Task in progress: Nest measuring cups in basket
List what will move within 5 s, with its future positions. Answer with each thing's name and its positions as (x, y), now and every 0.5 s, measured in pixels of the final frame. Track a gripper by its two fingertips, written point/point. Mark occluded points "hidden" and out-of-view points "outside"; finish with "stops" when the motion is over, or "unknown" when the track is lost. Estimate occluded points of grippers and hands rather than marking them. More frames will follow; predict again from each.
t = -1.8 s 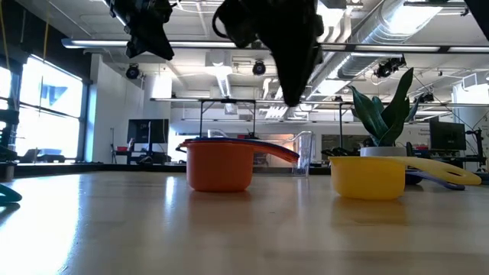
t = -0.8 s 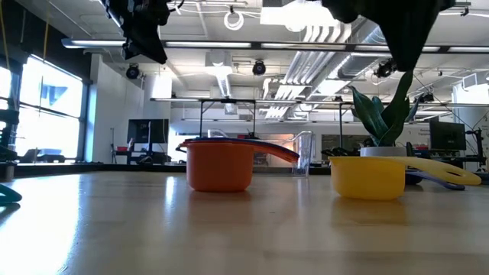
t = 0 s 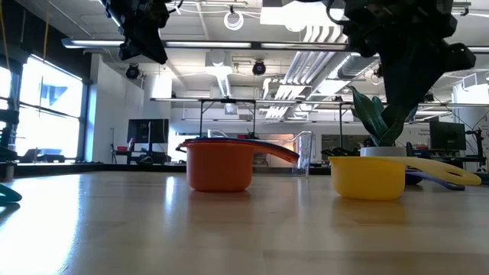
yellow measuring cup: (381, 176) (381, 176) (381, 176) (381, 176) (381, 176) (392, 172) (387, 154) (325, 95) (292, 59) (264, 35) (253, 62)
robot's left gripper: (165, 63)/(166, 61) (165, 63)/(167, 60) (165, 55)/(167, 52) (163, 45)/(165, 41) (164, 47)/(166, 44) (165, 47)/(166, 43) (165, 47)/(166, 43) (163, 43)/(165, 39) (161, 46)/(163, 42) (163, 63)/(166, 59) (166, 83)/(168, 80)
robot's right gripper: (389, 108)/(401, 113) (385, 139)/(397, 145) (370, 143)/(381, 148) (373, 147)/(382, 152) (378, 169)/(387, 172) (387, 179)/(389, 180) (375, 157)/(375, 157) (313, 105)/(313, 105) (283, 66)/(283, 66) (251, 28)/(251, 28) (237, 66)/(237, 66)

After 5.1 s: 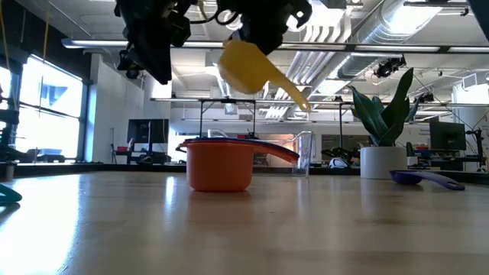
yellow measuring cup: (252, 70) (237, 97) (233, 103) (235, 103) (233, 127) (233, 142) (233, 147) stops
robot's left gripper: (168, 85)/(170, 82) (172, 92)/(175, 90) (172, 93)/(175, 91) (173, 92)/(176, 90) (173, 92)/(176, 90) (173, 92)/(176, 90) (173, 92)/(176, 90) (160, 88)/(161, 85) (117, 80)/(116, 77) (108, 76)/(106, 72) (108, 76)/(106, 72)
robot's right gripper: (235, 77)/(235, 77) (219, 100)/(219, 100) (216, 104)/(216, 104) (217, 104)/(216, 104) (218, 108)/(215, 109) (220, 117)/(217, 119) (257, 87)/(254, 93) (265, 88)/(264, 95) (276, 126)/(276, 130) (272, 152)/(274, 153) (283, 153)/(284, 153)

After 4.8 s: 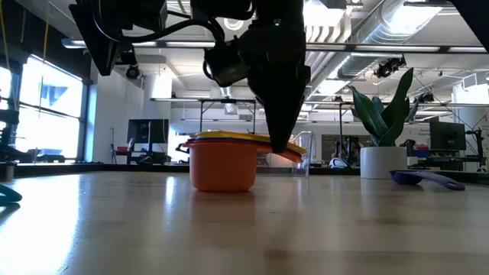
robot's left gripper: (108, 76)/(106, 72) (108, 76)/(106, 72) (110, 77)/(108, 73) (121, 79)/(119, 76) (140, 74)/(139, 71) (152, 71)/(151, 67) stops
robot's right gripper: (278, 153)/(279, 153) (287, 153)/(288, 153) (292, 120)/(294, 122) (329, 77)/(332, 77) (387, 70)/(391, 70) outside outside outside outside outside outside

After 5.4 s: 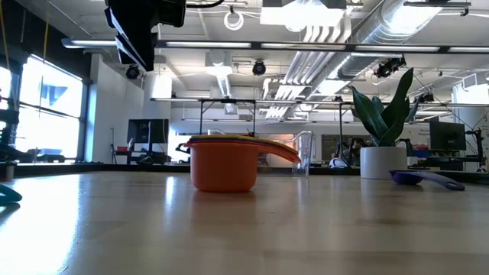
green measuring cup: hidden hidden (478, 125) (384, 99) (344, 99) (356, 110) (377, 131) (395, 162) (393, 162) (395, 163) (397, 172)
robot's left gripper: (153, 71)/(153, 67) (153, 71)/(153, 67) (157, 69)/(156, 65) (168, 64)/(167, 60) (174, 60)/(176, 56) (185, 53)/(188, 48) (190, 49)/(193, 44) stops
robot's right gripper: outside outside outside (381, 105)/(381, 105) (337, 101)/(337, 101) (335, 112)/(335, 112) (352, 126)/(352, 126) (365, 163)/(365, 163) (365, 163)/(364, 164) (366, 164)/(365, 164) (372, 162)/(371, 163)

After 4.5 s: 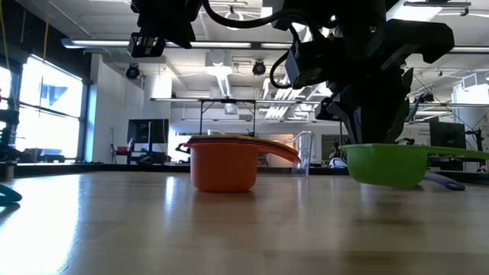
green measuring cup: (395, 163) (397, 172) (398, 181) stops
robot's left gripper: (192, 48)/(194, 43) (192, 48)/(194, 43) (191, 46)/(193, 41) (206, 24)/(205, 18) outside outside outside (340, 61)/(332, 63) (354, 96)/(344, 103) (362, 127)/(352, 137) (364, 139)/(353, 151)
robot's right gripper: (366, 164)/(365, 164) (372, 162)/(371, 163) (376, 159)/(368, 163) (360, 74)/(361, 84) outside outside outside outside outside outside outside

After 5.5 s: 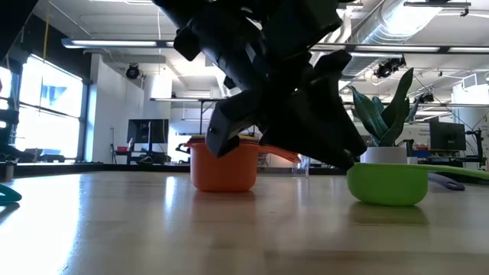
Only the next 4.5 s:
green measuring cup: (397, 183) (397, 183) (394, 181) (380, 175) (362, 166) (348, 134) (301, 106) (251, 115) (234, 125) (237, 135)
robot's left gripper: (366, 155)/(354, 168) (365, 165)/(352, 179) (361, 169)/(355, 176) (358, 172)/(358, 173) (348, 153)/(347, 153) (342, 122)/(342, 122) (302, 90)/(302, 90) (242, 94)/(242, 94) (237, 108)/(237, 108) (230, 114)/(230, 114)

